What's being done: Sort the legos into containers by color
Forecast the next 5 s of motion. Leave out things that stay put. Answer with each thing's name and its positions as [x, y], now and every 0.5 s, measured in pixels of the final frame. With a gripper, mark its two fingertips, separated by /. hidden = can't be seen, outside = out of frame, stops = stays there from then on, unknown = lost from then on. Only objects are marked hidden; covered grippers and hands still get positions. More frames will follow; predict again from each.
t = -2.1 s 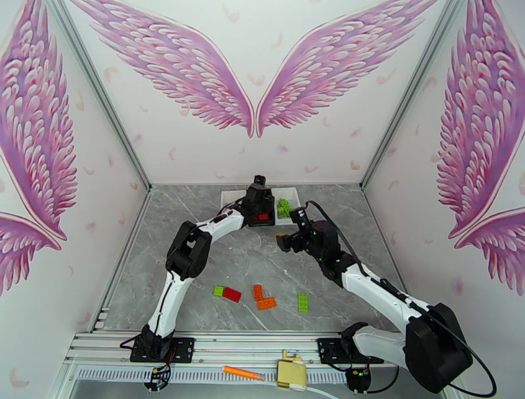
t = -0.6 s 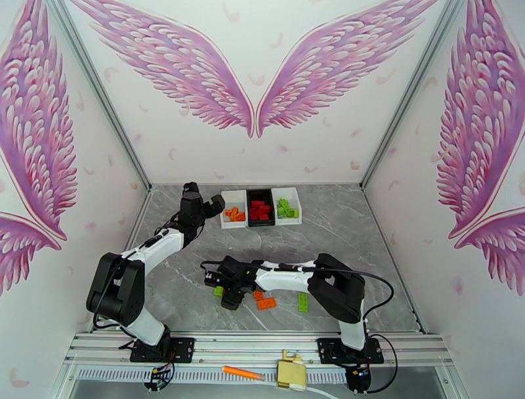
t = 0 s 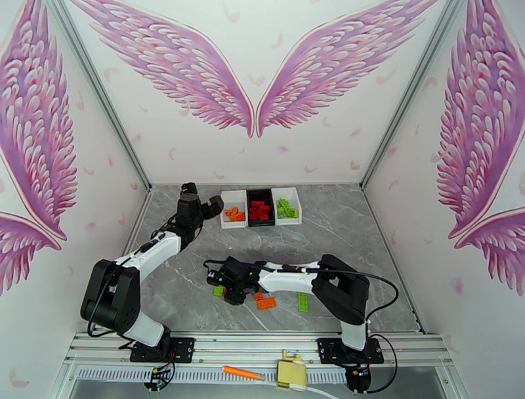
red lego brick: [231, 293] [245, 255] [267, 210] [263, 199] hidden hidden [259, 207] stops
small square green lego brick: [218, 291] [218, 291] [218, 291] [218, 291] [218, 291] hidden hidden hidden hidden hidden [262, 220]
left gripper: [184, 198]/[217, 199] [188, 214]/[222, 217] [207, 231]/[239, 238] [217, 232]/[245, 246] [206, 238]/[238, 248] [207, 260]/[235, 268] [209, 283]/[233, 289] [214, 289]/[228, 293] [218, 282]/[230, 287] [236, 252]/[247, 255] [257, 218]/[267, 221]
right gripper: [229, 300]/[235, 287] [243, 260]/[250, 250] [266, 215]/[274, 209] [259, 202]/[268, 197] [253, 204]/[275, 198] [255, 209]/[279, 203] [257, 215]/[284, 208] [258, 216]/[285, 209] [260, 215]/[287, 209] [271, 217]/[300, 212] [285, 221]/[311, 215]

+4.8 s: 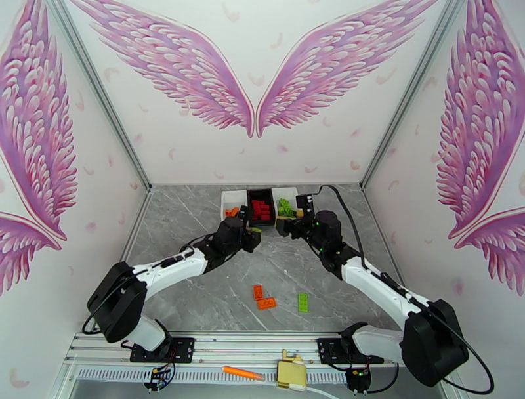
small square green lego brick: [254, 231] [271, 206] [281, 197] [285, 204] stops
left gripper: [249, 230]/[259, 232] [266, 204]/[276, 207] [271, 190]/[283, 195] [261, 191]/[279, 199] [244, 199]/[264, 211] [227, 207]/[250, 223] [219, 212]/[243, 229] [219, 212]/[243, 229] [221, 211]/[246, 228] [211, 214]/[240, 229] [211, 227]/[238, 243]
right gripper: [279, 219]/[308, 214] [289, 223]/[312, 217] [290, 226]/[313, 219] [286, 235]/[310, 228] [275, 254]/[301, 245] [264, 272]/[292, 262] [252, 295]/[277, 282] [249, 303]/[269, 290] [253, 298]/[265, 291] [255, 276]/[266, 270] [249, 243]/[259, 239]

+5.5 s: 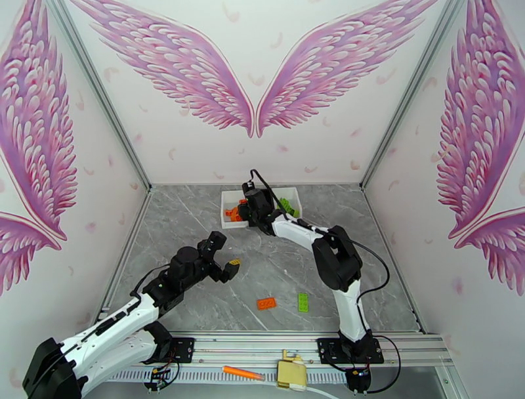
orange lego brick: [266, 304] [266, 304] [266, 304] [266, 304] [266, 303] [265, 296] [255, 272] [233, 230] [234, 199] [237, 207] [240, 212]
left gripper: [213, 242]/[238, 261] [224, 250]/[245, 273] [242, 269]/[258, 297] [258, 286]/[268, 316] [263, 294]/[266, 311] [259, 290]/[262, 303] [248, 269]/[253, 280] [227, 232]/[237, 236] [229, 202]/[239, 204] [222, 203]/[242, 206] [225, 212]/[250, 220]
right gripper: [240, 210]/[249, 206] [235, 207]/[257, 201] [250, 206]/[273, 202] [261, 206]/[285, 202] [261, 207]/[286, 203] [263, 210]/[288, 205] [264, 215]/[291, 209] [266, 226]/[294, 218] [261, 235]/[285, 219] [269, 235]/[295, 224] [277, 248]/[306, 242]

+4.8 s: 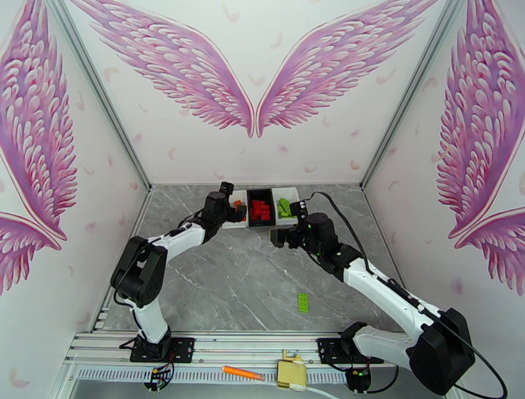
long green lego brick: [303, 302] [303, 302] [303, 302] [303, 302] [300, 302] [294, 289] hidden hidden [283, 204] stops
left gripper: [218, 204]/[244, 207] [235, 224]/[258, 241] [247, 249]/[259, 278] [250, 255]/[260, 287] [250, 255]/[260, 287] [251, 253]/[262, 284] [248, 241]/[264, 266] [246, 236]/[264, 259] [231, 233]/[254, 251] [176, 227]/[208, 233] [153, 236]/[186, 234]
right gripper: [273, 236]/[301, 227] [284, 268]/[314, 263] [288, 296]/[315, 294] [290, 302]/[317, 302] [293, 303]/[307, 303] [287, 289]/[300, 289] [278, 236]/[290, 233] [279, 199]/[290, 198] [272, 195]/[299, 193] [291, 213]/[321, 211] [311, 236]/[343, 232]

